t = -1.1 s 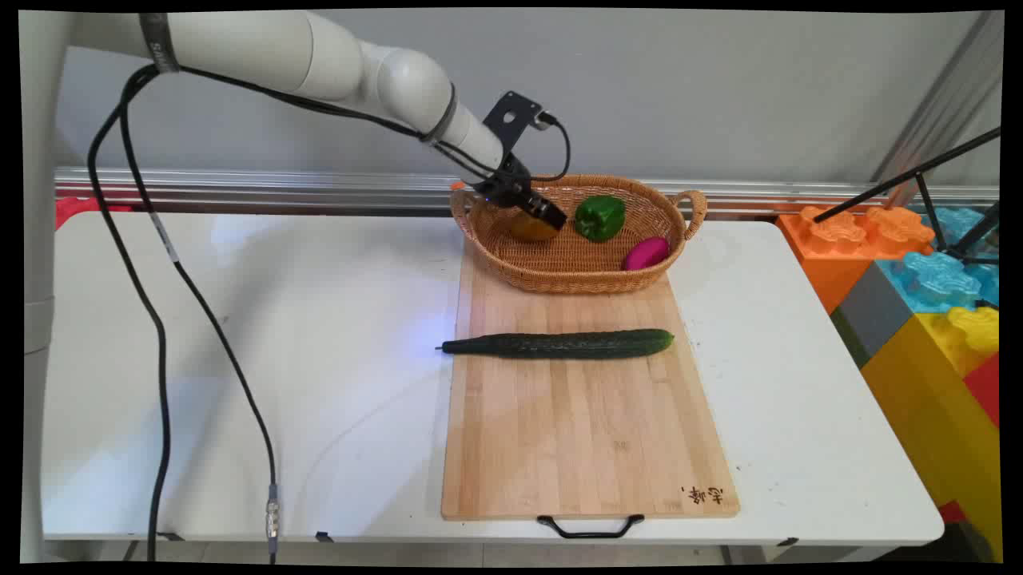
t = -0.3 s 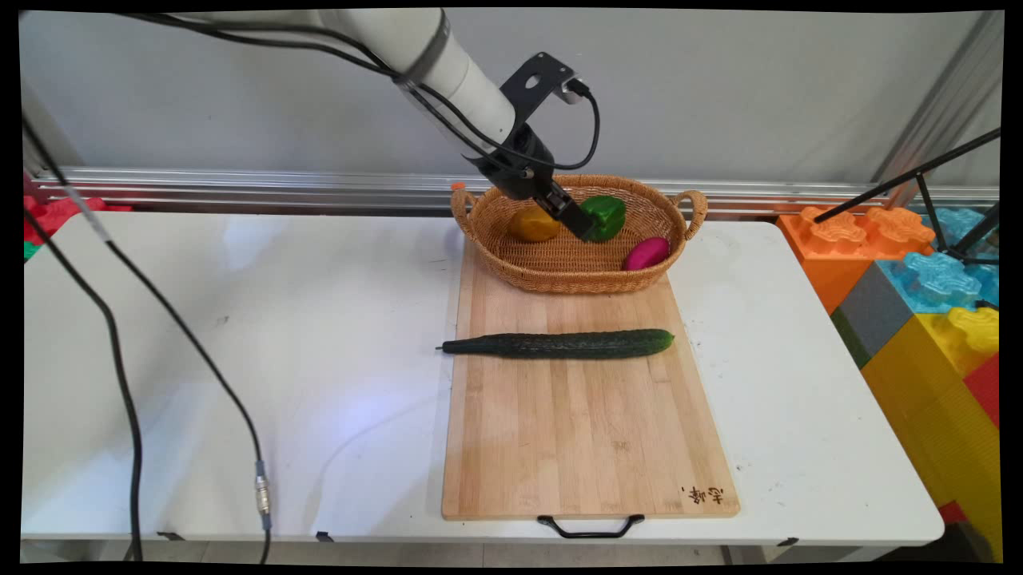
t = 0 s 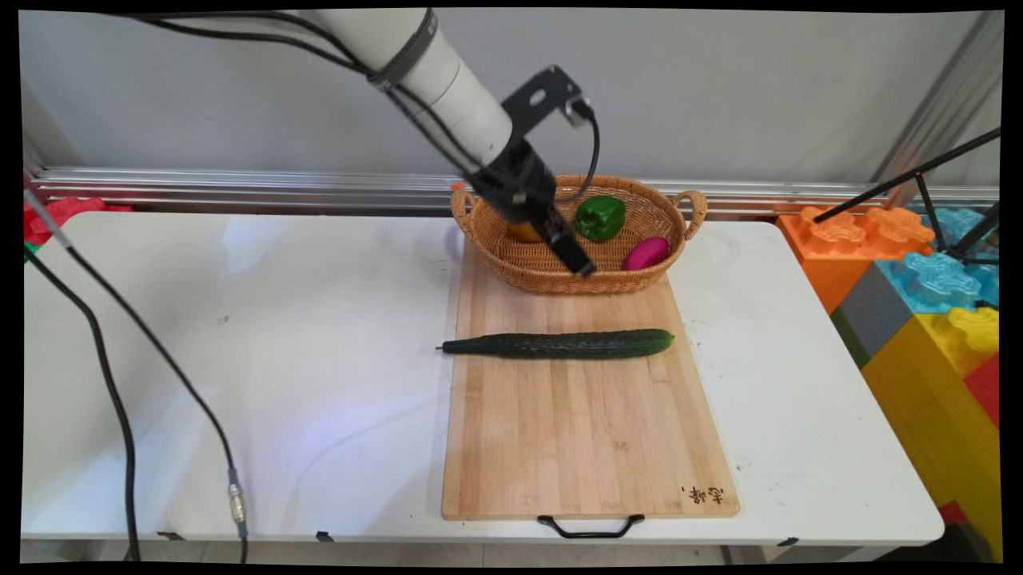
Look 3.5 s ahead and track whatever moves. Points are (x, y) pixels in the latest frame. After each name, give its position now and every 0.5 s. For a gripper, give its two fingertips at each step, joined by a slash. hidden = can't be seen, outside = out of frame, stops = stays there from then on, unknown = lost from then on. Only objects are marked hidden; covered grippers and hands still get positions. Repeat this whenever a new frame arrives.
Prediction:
green cucumber: (559, 345) (559, 345) (559, 345) (559, 345) (571, 330) (585, 310) (602, 257) (619, 196)
black robot gripper: (587, 273)/(582, 257) (569, 339)/(571, 319) (565, 366)/(565, 332) (562, 365)/(562, 334) (573, 346)/(571, 319) (587, 324)/(584, 301) (605, 268)/(600, 248) (624, 204)/(616, 188)

